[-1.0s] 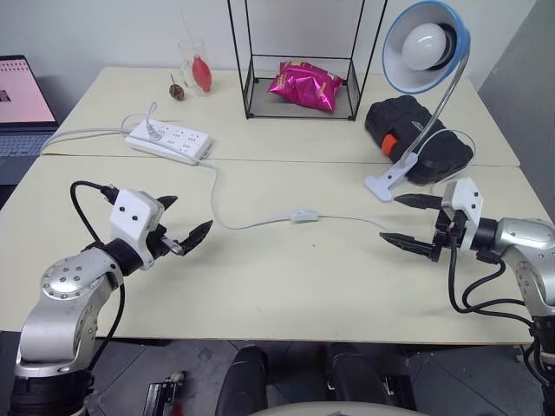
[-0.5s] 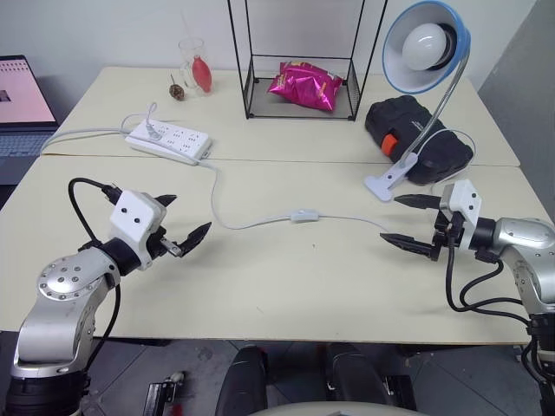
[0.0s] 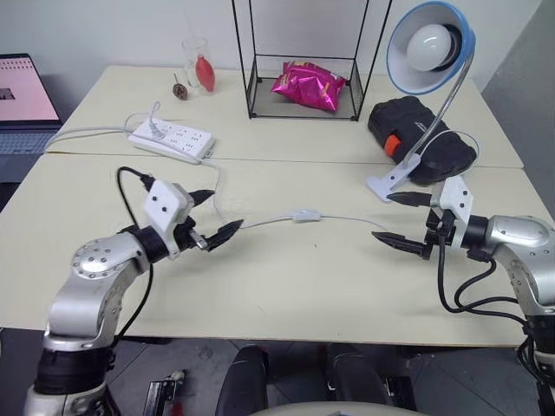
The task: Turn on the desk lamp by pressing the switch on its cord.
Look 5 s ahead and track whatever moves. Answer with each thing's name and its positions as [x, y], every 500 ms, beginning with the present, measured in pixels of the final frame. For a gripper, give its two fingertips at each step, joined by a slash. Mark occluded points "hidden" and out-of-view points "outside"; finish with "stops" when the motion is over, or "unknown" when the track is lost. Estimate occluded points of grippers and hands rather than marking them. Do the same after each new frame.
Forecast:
white inline cord switch: [304, 216] [304, 216] [304, 216] [306, 218] [308, 207] [318, 186] stops
left gripper: [215, 192]/[244, 219] [276, 197]/[294, 219] [290, 209]/[306, 228] [299, 215]/[305, 224] [300, 204]/[306, 217] [310, 185]/[316, 198] [311, 186]/[319, 198] stops
right gripper: [387, 197]/[371, 232] [376, 205]/[361, 242] [376, 207]/[360, 246] [377, 206]/[360, 245] [353, 218]/[335, 238] [312, 199]/[308, 196] [323, 192]/[316, 179] [323, 193]/[317, 180] [318, 195]/[313, 187] stops

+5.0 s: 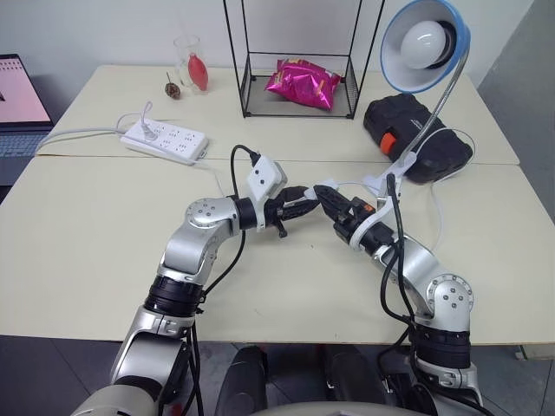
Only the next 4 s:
white inline cord switch: [322, 189] [321, 189] [321, 190] [321, 190] [320, 192] [318, 197] [315, 209] [313, 213] [311, 217]
left gripper: [312, 189]/[320, 202] [312, 190]/[320, 202] [312, 190]/[320, 203] [312, 191]/[320, 203] [311, 192]/[319, 205] [308, 195]/[316, 208] [296, 198]/[306, 217] [278, 189]/[293, 216] [264, 181]/[282, 216]
right gripper: [318, 194]/[314, 185] [319, 194]/[315, 187] [320, 195]/[316, 188] [320, 195]/[317, 188] [328, 205]/[318, 207] [341, 222]/[320, 237] [355, 220]/[336, 252] [366, 205]/[348, 241] [375, 192]/[358, 232]

